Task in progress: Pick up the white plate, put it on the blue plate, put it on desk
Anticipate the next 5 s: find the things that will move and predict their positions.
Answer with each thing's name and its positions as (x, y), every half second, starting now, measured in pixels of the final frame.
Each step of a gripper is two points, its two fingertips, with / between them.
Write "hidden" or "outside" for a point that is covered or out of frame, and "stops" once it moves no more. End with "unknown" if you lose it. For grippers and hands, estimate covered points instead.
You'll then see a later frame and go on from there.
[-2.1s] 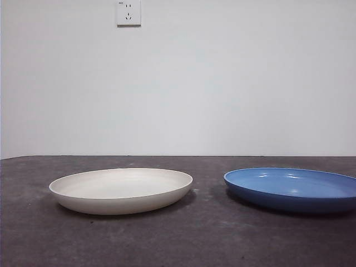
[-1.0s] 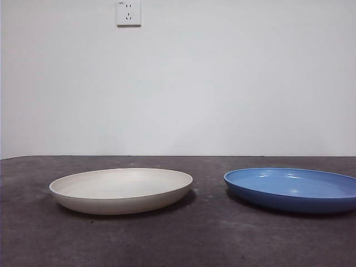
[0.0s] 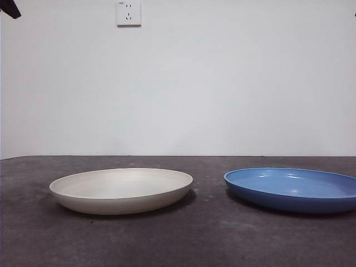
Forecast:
white plate: (121, 191) (121, 191) (121, 191) (121, 191) (121, 191) (121, 191) (123, 191) (126, 185) (142, 135) (191, 100) (250, 114)
left gripper: (0, 42)/(18, 17) (11, 64)/(50, 37) (45, 117)/(84, 101) (54, 160)/(92, 148) (55, 181)/(92, 170) (59, 182)/(88, 178) (69, 181)/(79, 181) (73, 169)/(77, 171) (89, 120)/(92, 121) (133, 91)/(136, 92) (185, 107)/(189, 108)

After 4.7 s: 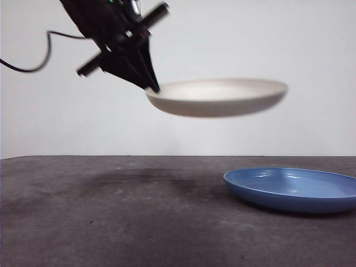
white plate: (216, 97) (271, 125) (290, 160) (296, 178) (295, 185) stops
left gripper: (155, 91)/(158, 92) (204, 118)/(208, 119) (223, 149)/(227, 149) (229, 164)/(234, 163) (219, 162)/(253, 150) (189, 88)/(219, 73) outside outside outside outside outside

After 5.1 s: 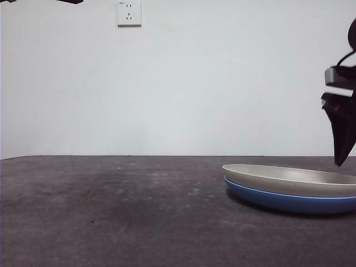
white plate: (295, 185) (295, 185) (294, 185) (292, 176) (277, 145) (228, 130) (204, 153) (195, 175) (194, 178) stops
blue plate: (296, 190) (296, 190) (295, 191) (294, 182) (278, 151) (229, 137) (206, 159) (197, 182) (196, 185) stops
right gripper: (338, 166)/(355, 175) (336, 184)/(355, 190) (345, 186)/(352, 190) (344, 173)/(350, 177) (328, 137)/(333, 141) (280, 126)/(285, 129) (256, 149)/(261, 153) (247, 170)/(252, 173) (246, 174)/(252, 177) (240, 161)/(255, 167) (250, 103)/(267, 111)

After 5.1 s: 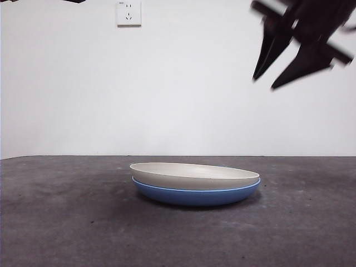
right gripper: (254, 80)/(272, 89) (303, 33)/(324, 46) (336, 31)/(354, 46) (337, 33)/(349, 43) (340, 37)/(345, 40) stops

